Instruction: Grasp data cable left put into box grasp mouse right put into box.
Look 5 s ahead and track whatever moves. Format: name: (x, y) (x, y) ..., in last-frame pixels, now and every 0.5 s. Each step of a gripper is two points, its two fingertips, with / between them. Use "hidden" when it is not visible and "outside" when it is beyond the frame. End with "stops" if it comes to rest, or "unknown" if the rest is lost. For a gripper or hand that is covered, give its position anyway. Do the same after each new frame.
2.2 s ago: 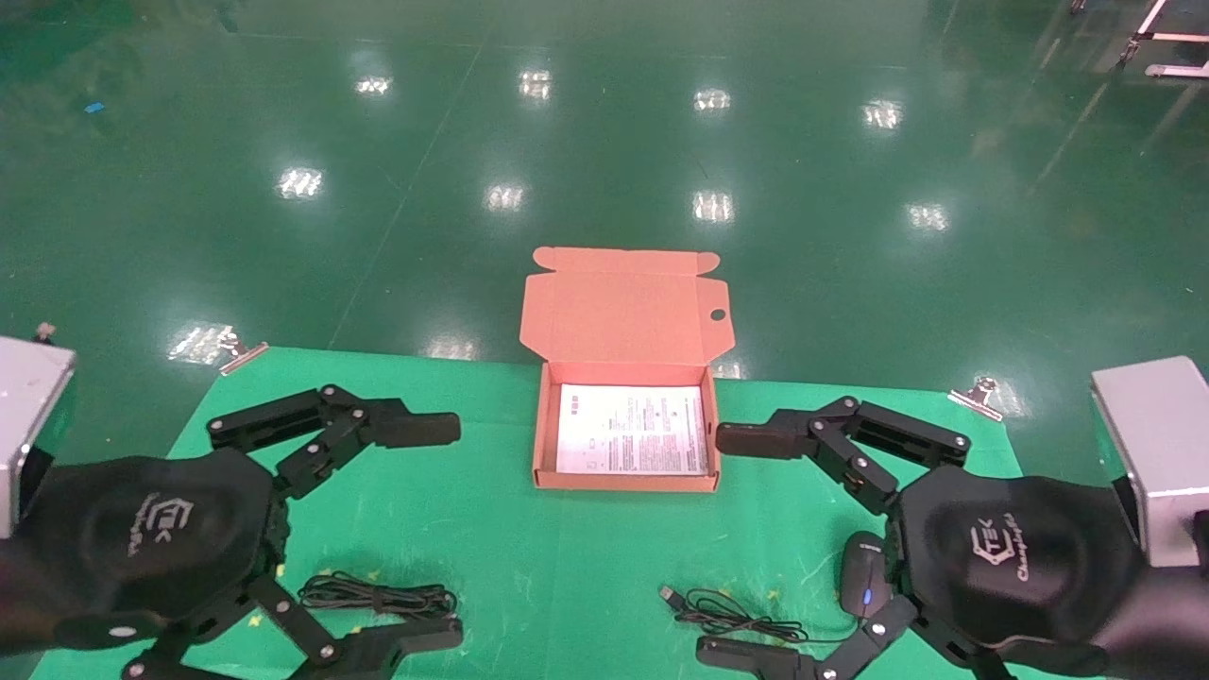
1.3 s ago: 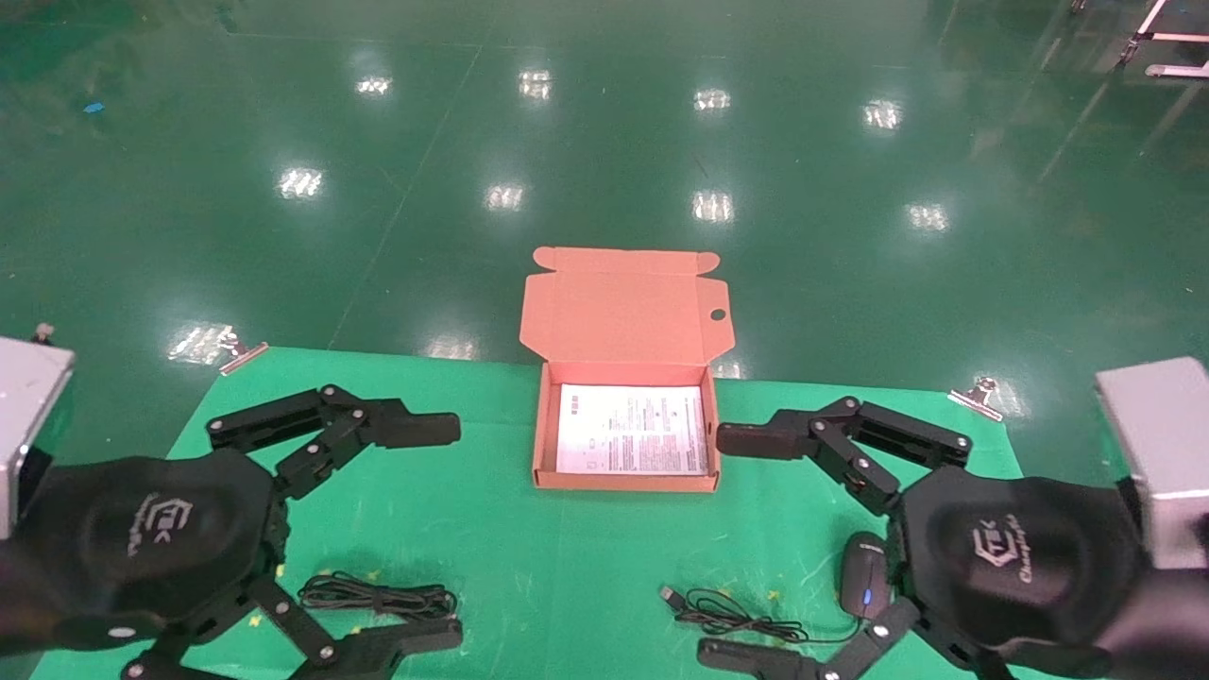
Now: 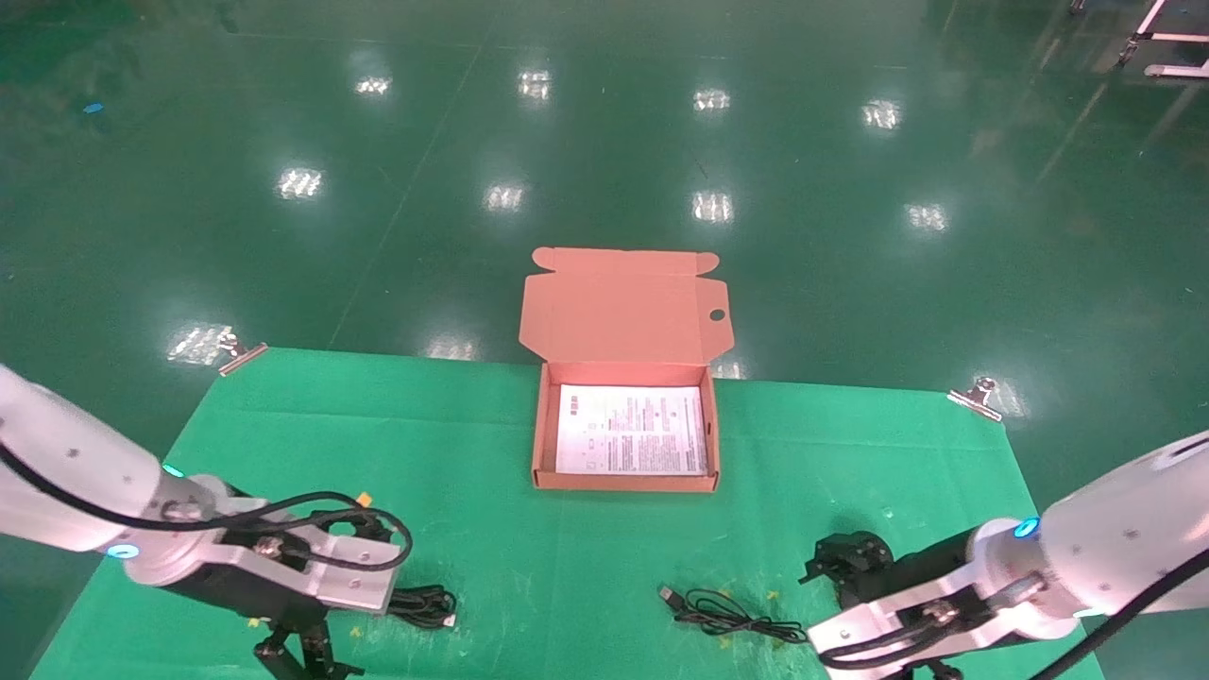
black coiled data cable: (378, 597) (378, 597) (378, 597) (378, 597) (380, 598) (377, 593) (351, 565) (370, 340) (455, 198) (467, 183) (426, 268)
black wired mouse: (863, 574) (863, 574) (863, 574) (863, 574) (863, 574) (863, 575) (861, 578) (754, 370) (695, 270) (669, 234) (625, 303)
robot's left gripper: (355, 678)/(389, 587) (363, 659)/(386, 576) (363, 649)/(378, 572) (363, 643)/(376, 570) (368, 634)/(378, 580) (371, 616)/(375, 596) (335, 520)/(337, 509) (362, 378)/(362, 367) (424, 261)/(424, 250) (448, 201)/(447, 190) (425, 264)/(425, 253)
robot's right gripper: outside/(808, 605) outside/(786, 603) (785, 678)/(759, 600) (785, 660)/(762, 586) (778, 652)/(761, 598) (773, 631)/(767, 613) (808, 494)/(807, 489) (775, 319)/(775, 314) (687, 193)/(688, 187) (643, 140)/(643, 134) (624, 196)/(624, 191)

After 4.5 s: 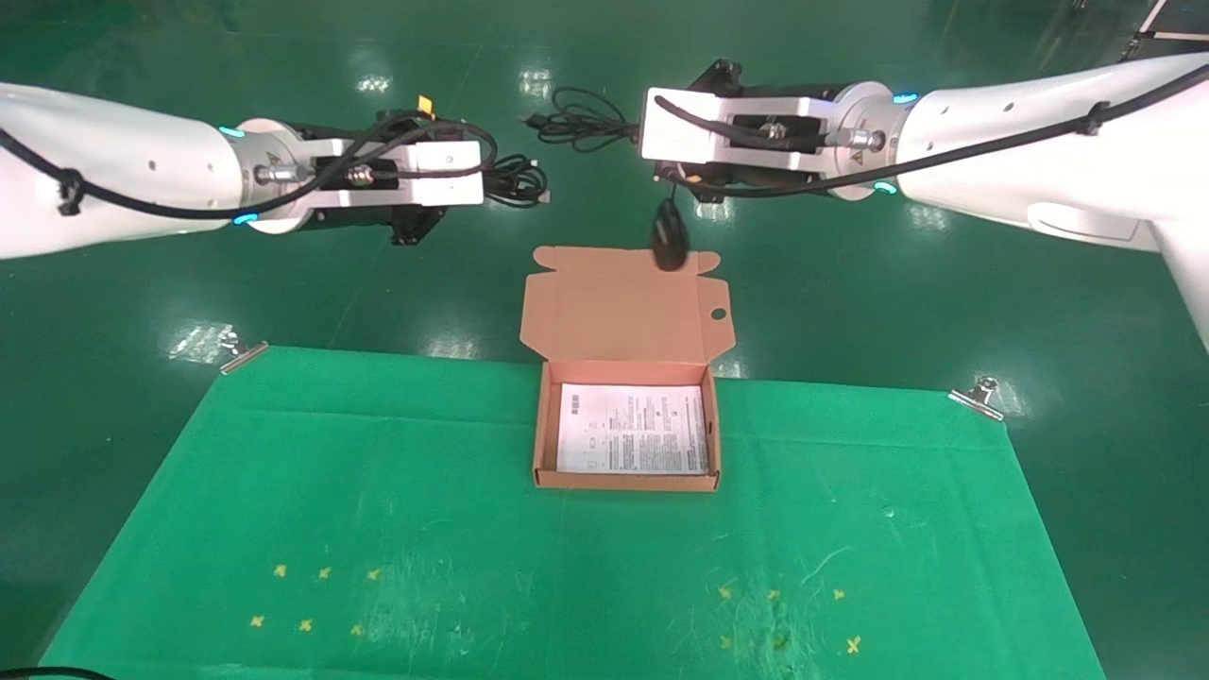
black coiled data cable: (467, 183) (426, 268) (391, 309) (357, 338) (359, 338) (422, 347) (504, 362) (597, 395) (620, 405) stops
black wired mouse: (669, 234) (625, 303) (595, 361) (569, 416) (589, 444) (598, 448) stops
robot's left gripper: (448, 201)/(447, 190) (425, 264)/(425, 253) (363, 334)/(364, 324) (340, 352)/(340, 342) (339, 352)/(340, 342) (370, 356)/(371, 347) (498, 370)/(499, 361) (581, 398)/(583, 390) (610, 411)/(612, 402) (595, 385)/(599, 366) (549, 295)/(548, 247)
robot's right gripper: (643, 140)/(643, 134) (624, 196)/(624, 191) (590, 286)/(590, 282) (557, 352)/(558, 348) (593, 392)/(594, 388) (615, 402)/(617, 392) (715, 375)/(724, 341) (794, 375)/(812, 311) (815, 374)/(837, 300) (814, 363)/(836, 287) (827, 325)/(844, 244)

